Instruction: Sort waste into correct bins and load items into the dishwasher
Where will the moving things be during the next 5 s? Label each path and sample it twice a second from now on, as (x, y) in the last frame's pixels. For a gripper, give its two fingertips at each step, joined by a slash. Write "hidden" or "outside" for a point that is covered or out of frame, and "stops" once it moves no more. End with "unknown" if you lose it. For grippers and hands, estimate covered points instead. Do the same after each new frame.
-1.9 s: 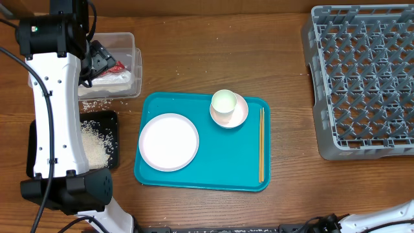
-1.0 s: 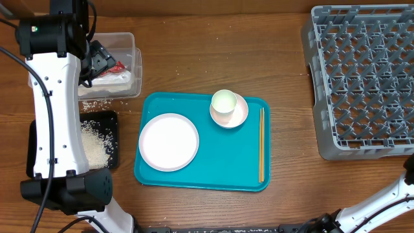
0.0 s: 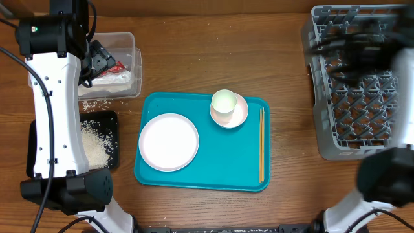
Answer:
white cup: (224, 105) (224, 105) (224, 105) hidden hidden (410, 49) (411, 72) (404, 81) (406, 89) (409, 102) (409, 110)
robot's right gripper: (304, 55)/(324, 74) (208, 94)/(237, 90) (208, 102)/(224, 99) (218, 104)/(219, 104) (261, 50)/(261, 50) outside outside outside outside outside outside

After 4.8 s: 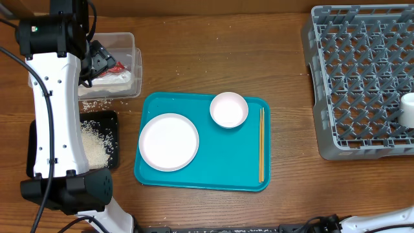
robot's right gripper: outside outside (408, 97)/(408, 97) outside outside outside outside outside outside (362, 57)/(374, 76) (245, 78)/(267, 82)

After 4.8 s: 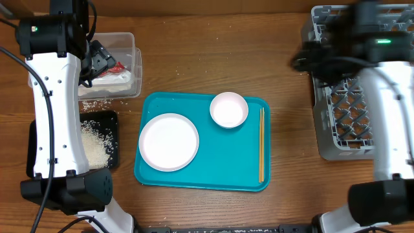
small pink bowl: (229, 110) (229, 110) (229, 110) (234, 108) (294, 51) (350, 35) (401, 34) (405, 42) (404, 54) (406, 66) (406, 74)
robot's right gripper: (288, 65)/(309, 74) (207, 106)/(228, 105) (208, 113)/(226, 112) (221, 114)/(221, 114) (271, 36)/(271, 36) outside outside (410, 41)/(410, 41) outside outside outside

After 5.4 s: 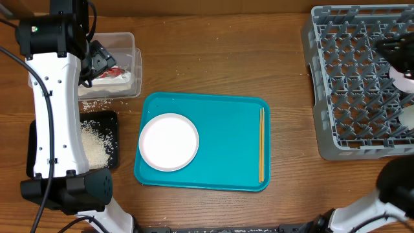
wooden chopstick: (260, 145) (260, 145) (260, 145) (260, 145) (260, 145) (260, 145) (260, 145) (260, 145) (262, 132) (282, 103) (351, 51)
robot's right gripper: (372, 45)/(373, 48) (280, 84)/(294, 85) (243, 120)/(258, 117) (250, 129)/(263, 129) (250, 128)/(264, 129) (253, 131)/(267, 131) (250, 132)/(264, 133) (250, 133)/(263, 134) (258, 138)/(258, 138) (280, 84)/(280, 84) (357, 36)/(357, 36)

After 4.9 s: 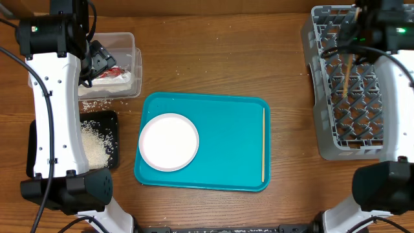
wooden chopstick: (263, 145) (263, 145) (263, 145) (263, 145) (263, 145) (263, 145) (261, 145) (258, 140) (285, 102) (356, 46) hidden
robot's right gripper: (352, 40)/(353, 40) (343, 40)/(344, 40) (328, 53)/(331, 52) (309, 61)/(335, 58) (273, 92)/(283, 96) (252, 122)/(271, 123) (251, 140)/(265, 141) (256, 142)/(256, 142) (277, 89)/(277, 89) (366, 37)/(366, 37) (347, 45)/(349, 46)

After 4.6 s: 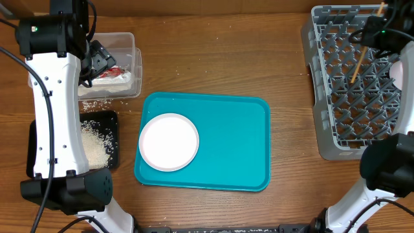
pale pink plate: (169, 142) (169, 142) (169, 142) (169, 142) (169, 142) (169, 142) (171, 144) (196, 114) (291, 50) (362, 19) (356, 29)
robot's right gripper: (370, 36)/(370, 36) (343, 47)/(346, 47) (315, 54)/(331, 57) (302, 60)/(324, 71) (236, 89)/(266, 91) (191, 134)/(214, 134) (190, 157)/(204, 157) (214, 133)/(214, 133) (343, 37)/(343, 37) (408, 35)/(408, 35) (383, 43)/(383, 43)

